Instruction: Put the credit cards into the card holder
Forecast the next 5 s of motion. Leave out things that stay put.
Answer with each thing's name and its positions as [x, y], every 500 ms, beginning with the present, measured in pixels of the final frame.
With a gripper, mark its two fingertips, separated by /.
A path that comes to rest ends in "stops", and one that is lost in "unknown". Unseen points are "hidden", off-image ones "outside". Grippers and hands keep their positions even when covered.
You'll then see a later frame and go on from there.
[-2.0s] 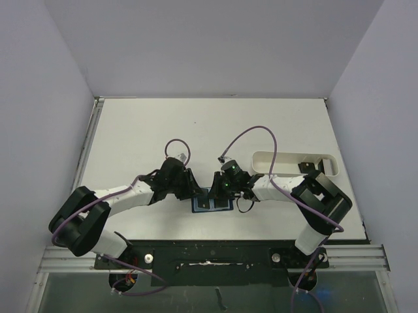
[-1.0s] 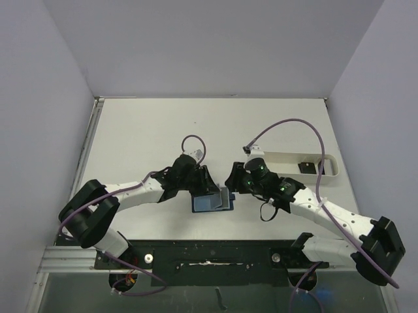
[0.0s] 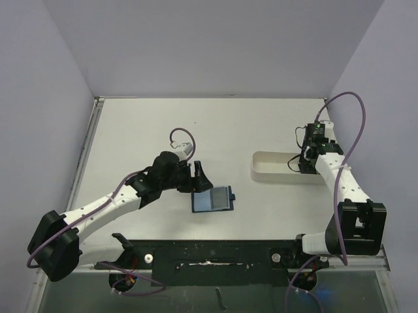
black credit card: hidden hidden hidden hidden hidden hidden [246, 162] [233, 168] [219, 174] [212, 179] [215, 181]
robot's left gripper: [199, 185]/[212, 185] [199, 188]/[211, 188] [198, 189]/[211, 189] [198, 188]/[210, 188] [197, 189]/[210, 189] [194, 195]/[204, 194] [202, 189]/[208, 186] [204, 182]/[208, 178] [208, 177]/[208, 176] [207, 179]/[207, 179] [208, 183]/[208, 183]
robot's right gripper: [309, 161]/[320, 164] [314, 166]/[325, 168] [319, 167]/[327, 168] [324, 166]/[325, 166] [323, 160]/[323, 160] [299, 146]/[299, 146] [252, 158]/[252, 158] [227, 170]/[227, 170] [218, 173]/[218, 173] [216, 177]/[216, 177] [220, 181]/[220, 181]

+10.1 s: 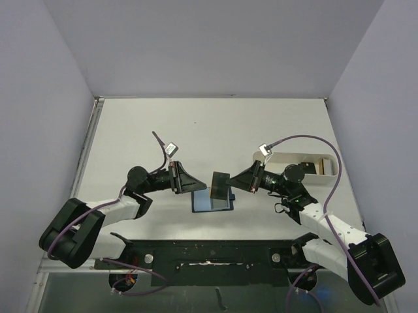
black credit card: [220, 186] [220, 185] [217, 186] [214, 186] [216, 187] [217, 188] [215, 188] [212, 191] [210, 194] stops
gold credit card: [219, 186] [219, 186] [219, 189] [219, 193] [220, 194] [220, 195] [219, 196] [217, 198] [215, 200] stops
robot's left gripper: [206, 186]/[206, 186] [208, 190]/[208, 189] [210, 194]/[210, 194] [213, 199]/[213, 199] [212, 197]/[212, 196] [207, 189]/[208, 188] [203, 182]/[205, 181] [205, 182]/[206, 180] [208, 183]/[208, 182] [210, 186]/[210, 186] [210, 187]/[210, 187]
robot's right gripper: [226, 181]/[226, 181] [226, 181]/[226, 181] [224, 182]/[224, 182] [219, 182]/[219, 182] [222, 181]/[222, 181] [223, 184]/[223, 184] [221, 185]/[221, 185] [217, 187]/[217, 187] [215, 190]/[215, 190] [214, 189]/[214, 189] [216, 195]/[216, 195]

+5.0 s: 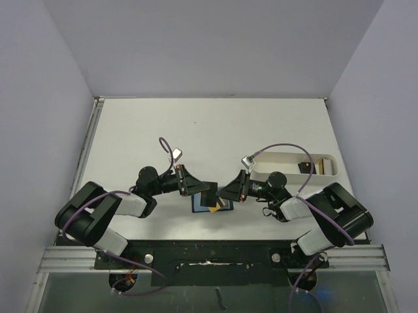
black credit card: [209, 194] [209, 196] [212, 198] [211, 197] [207, 195] [205, 200] [205, 202] [206, 202] [207, 201] stops
gold credit card: [214, 201] [215, 202] [217, 203] [219, 203] [224, 202] [228, 199] [229, 200] stops
robot's left gripper: [210, 187]/[210, 187] [210, 189]/[210, 189] [207, 183]/[207, 183] [205, 183]/[205, 183] [200, 181]/[200, 181] [199, 187]/[199, 187] [200, 189]/[200, 189] [201, 190]/[201, 190] [202, 188]/[202, 188] [203, 186]/[203, 186] [205, 186]/[205, 186]
robot's right gripper: [216, 194]/[216, 195] [217, 196]/[217, 196] [219, 198]/[219, 198] [220, 200]/[220, 200] [229, 196]/[229, 196] [232, 196]/[232, 196] [234, 196]/[234, 196] stops

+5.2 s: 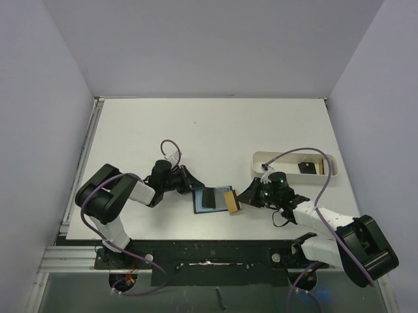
gold credit card: [232, 202] [233, 202] [236, 200] [241, 198] [242, 198] [240, 197] stops
robot's left gripper: [204, 185]/[204, 185] [205, 186]/[205, 186] [204, 185]/[206, 183] [200, 185]/[205, 182] [199, 193]/[208, 189] [202, 196]/[212, 193] [203, 195]/[213, 192] [209, 194]/[219, 191] stops
robot's right gripper: [237, 199]/[237, 199] [237, 200]/[237, 200] [239, 199]/[239, 199] [245, 194]/[245, 194] [244, 196]/[244, 196] [239, 196]/[239, 196] [239, 196]/[239, 196] [241, 196]/[241, 196] [245, 191]/[245, 191] [245, 189]/[245, 189] [243, 194]/[243, 194]

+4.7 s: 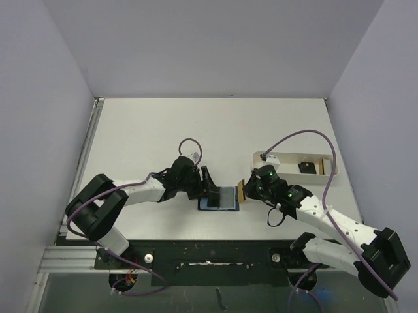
black credit card: [214, 197] [214, 197] [215, 197] [216, 197] [216, 197] [216, 197] [219, 198] [224, 198] [227, 199] stops
gold credit card: [241, 191] [238, 197] [238, 197] [240, 197] [244, 197] [243, 199] [242, 200] [242, 199] [245, 196] [235, 191] [221, 192]
robot's left gripper: [208, 195]/[218, 191] [209, 195]/[219, 191] [214, 195]/[224, 191] [211, 194]/[222, 191] [211, 194]/[221, 191] [213, 194]/[223, 191] [216, 195]/[225, 192] [220, 195]/[229, 192] [221, 196]/[230, 193] [204, 193]/[211, 191] [199, 197]/[204, 196]
robot's right gripper: [244, 189]/[244, 189] [241, 194]/[241, 194] [241, 195]/[241, 195] [244, 195]/[244, 195] [246, 195]/[246, 195] [244, 197]/[244, 197] [244, 197]/[244, 197] [243, 197]/[243, 197] [245, 197]/[245, 197] [240, 188]/[240, 188] [225, 189]/[225, 189]

